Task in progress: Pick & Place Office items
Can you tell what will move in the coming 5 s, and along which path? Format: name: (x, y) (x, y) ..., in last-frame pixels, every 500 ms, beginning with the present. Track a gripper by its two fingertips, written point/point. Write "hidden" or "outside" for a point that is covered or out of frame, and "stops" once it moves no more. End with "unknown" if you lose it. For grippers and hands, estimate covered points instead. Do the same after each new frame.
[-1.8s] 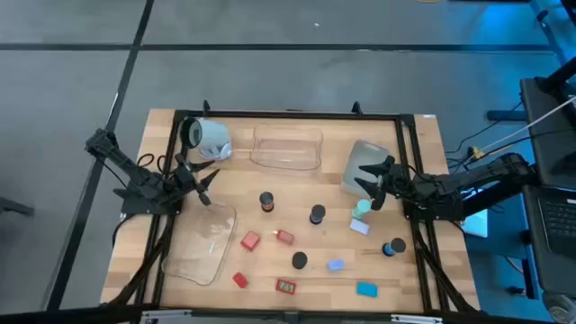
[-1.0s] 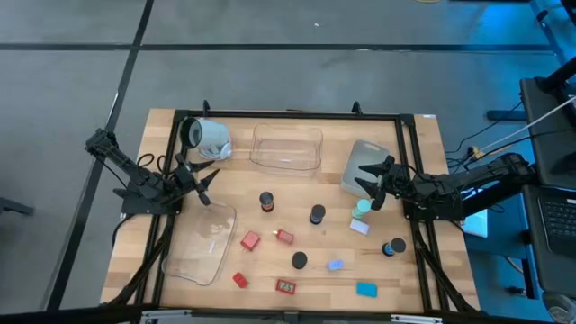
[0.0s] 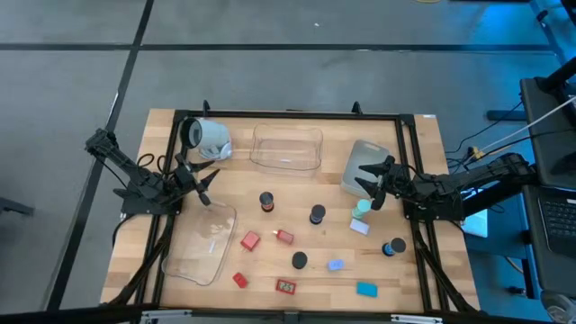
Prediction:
mint green bottle: (361, 209) (361, 209) (361, 209) (361, 209) (361, 209) (361, 209) (361, 209) (360, 205) (360, 201) (363, 186) (366, 160)
robot's right gripper: (355, 178)/(359, 167) (357, 173)/(361, 163) (356, 175)/(361, 160) (347, 210)/(351, 195) (355, 215)/(360, 199) (359, 215)/(364, 198) (361, 211)/(366, 195) (363, 212)/(366, 202) (363, 212)/(366, 202) (354, 186)/(358, 173) (370, 160)/(379, 152)

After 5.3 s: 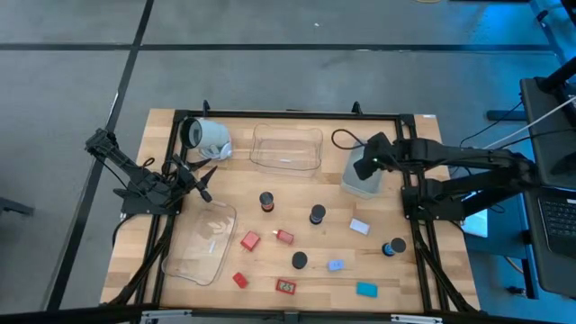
robot's right gripper: (363, 159)/(373, 154) (363, 154)/(374, 151) (357, 153)/(367, 150) (351, 150)/(366, 143) (361, 170)/(376, 162) (368, 215)/(384, 208) (381, 239)/(401, 236) (385, 246)/(406, 242) (389, 249)/(409, 244) stops

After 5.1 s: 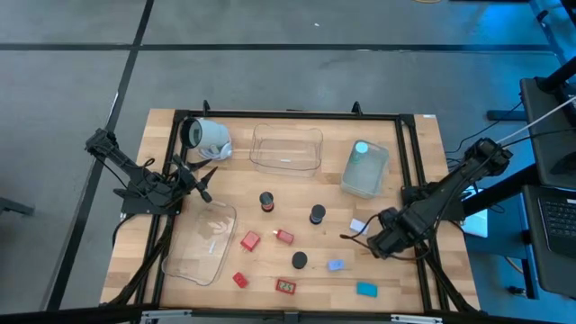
blue bottle with black cap: hidden hidden (369, 184) hidden hidden hidden hidden hidden hidden (373, 159) (373, 159)
robot's right gripper: (390, 249)/(403, 243) (381, 219)/(394, 214) (373, 182)/(385, 175) (376, 158)/(388, 150) (376, 158)/(385, 149) (372, 166)/(380, 157) (372, 160)/(381, 152) (370, 159)/(379, 151) (370, 159)/(381, 148) (374, 155)/(387, 144) (332, 174)/(342, 163)

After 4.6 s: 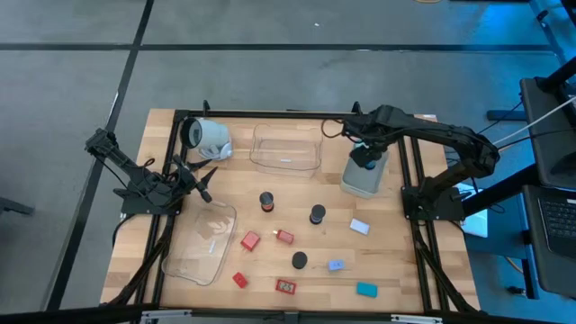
robot's right gripper: (369, 154)/(381, 144) (327, 181)/(337, 169) (320, 213)/(328, 194) (321, 217)/(325, 198) (318, 221)/(323, 203) (314, 220)/(319, 202) (315, 219)/(318, 206) (316, 214)/(320, 202) (344, 175)/(353, 166) (353, 165)/(362, 156) (352, 171)/(362, 163)

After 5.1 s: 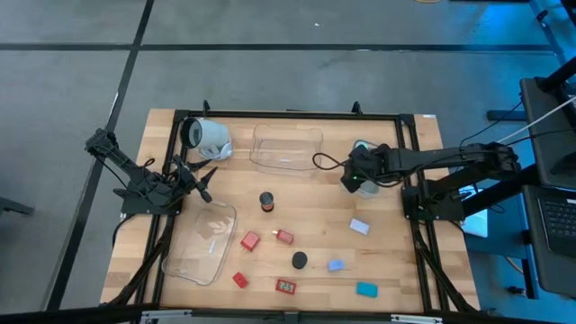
robot's left gripper: (212, 160)/(218, 167) (212, 160)/(218, 167) (212, 160)/(218, 167) (212, 160)/(218, 167) (212, 160)/(218, 167) (219, 167)/(223, 178) (233, 169)/(238, 186) (261, 188)/(262, 205) (266, 193)/(267, 208) (272, 188)/(272, 204) (272, 189)/(273, 201)
robot's right gripper: (353, 168)/(363, 160) (353, 165)/(363, 158) (350, 163)/(361, 156) (348, 159)/(363, 149) (317, 170)/(327, 155) (311, 183)/(320, 165) (316, 176)/(326, 158) stops

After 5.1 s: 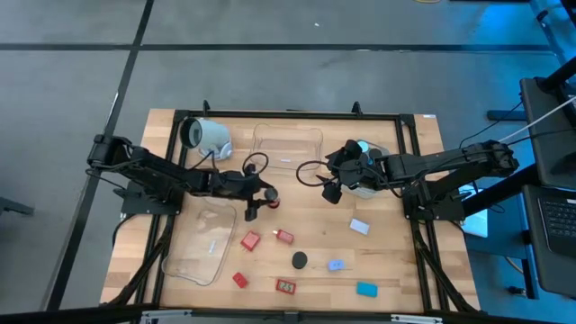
red bottle with black cap: (272, 198) (297, 193) (309, 189) (307, 192) (307, 192) (307, 192) (307, 192) (307, 192) (307, 192) (307, 192) (318, 182)
robot's left gripper: (274, 188)/(275, 200) (300, 183)/(301, 195) (312, 179)/(312, 192) (311, 182)/(311, 195) (311, 180)/(311, 196) (285, 176)/(287, 191) (258, 174)/(261, 187) (241, 164)/(245, 174) (236, 160)/(241, 169) (232, 152)/(237, 159) (231, 147)/(236, 154)
robot's right gripper: (317, 176)/(326, 158) (317, 174)/(327, 156) (320, 175)/(329, 157) (320, 175)/(329, 157) (320, 177)/(329, 159) (317, 184)/(327, 168) (307, 197)/(314, 176) (305, 195)/(312, 174) (302, 194)/(310, 175) (304, 191)/(308, 180) (310, 186)/(315, 176)

